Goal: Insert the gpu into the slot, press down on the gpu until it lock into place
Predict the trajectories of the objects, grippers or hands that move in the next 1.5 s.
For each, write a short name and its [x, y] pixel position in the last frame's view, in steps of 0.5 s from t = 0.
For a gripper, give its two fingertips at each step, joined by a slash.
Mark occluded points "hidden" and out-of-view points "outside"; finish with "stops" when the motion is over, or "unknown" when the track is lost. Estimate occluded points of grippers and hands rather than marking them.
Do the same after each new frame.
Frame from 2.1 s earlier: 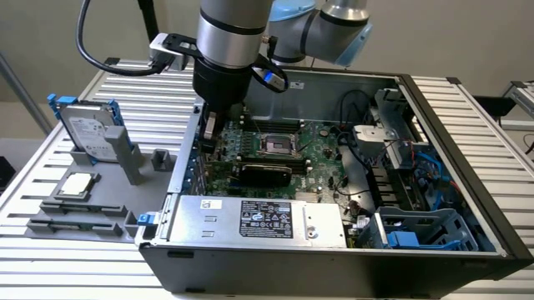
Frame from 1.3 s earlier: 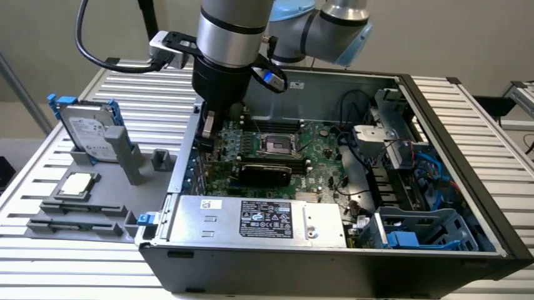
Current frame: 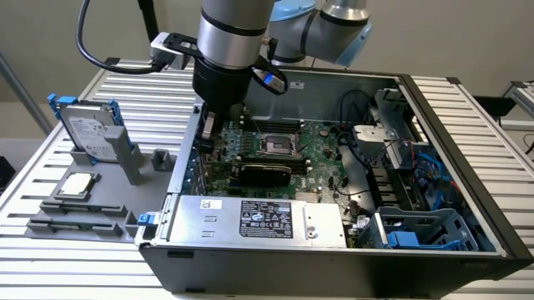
gripper: [208, 149]/[208, 149] [211, 146]/[211, 147] [218, 147]/[217, 147] [229, 148]/[229, 148]

